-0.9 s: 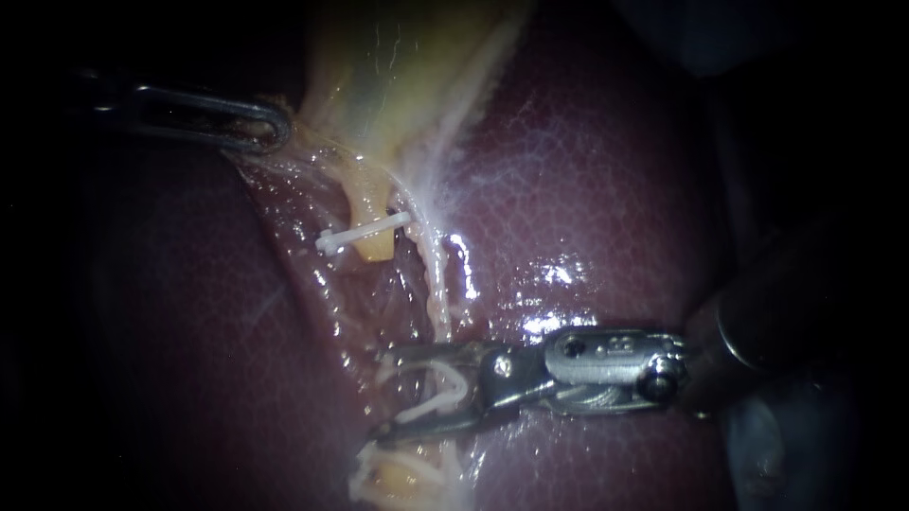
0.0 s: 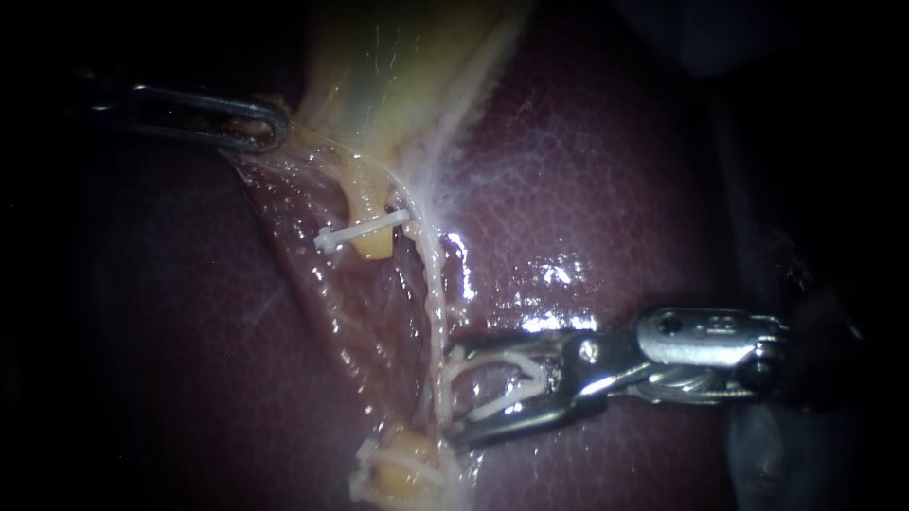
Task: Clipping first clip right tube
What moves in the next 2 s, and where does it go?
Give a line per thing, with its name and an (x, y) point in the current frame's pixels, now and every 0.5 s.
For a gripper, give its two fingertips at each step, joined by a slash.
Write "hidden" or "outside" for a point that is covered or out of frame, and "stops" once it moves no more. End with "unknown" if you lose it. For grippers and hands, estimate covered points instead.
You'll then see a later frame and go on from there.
white surgical clip: (494, 383) (491, 371) (469, 369) (449, 383) (441, 403)
right gripper: (452, 348)/(446, 436) (448, 341)/(446, 414) (426, 345)/(426, 408) (405, 364)/(409, 422) (392, 388)/(402, 444)

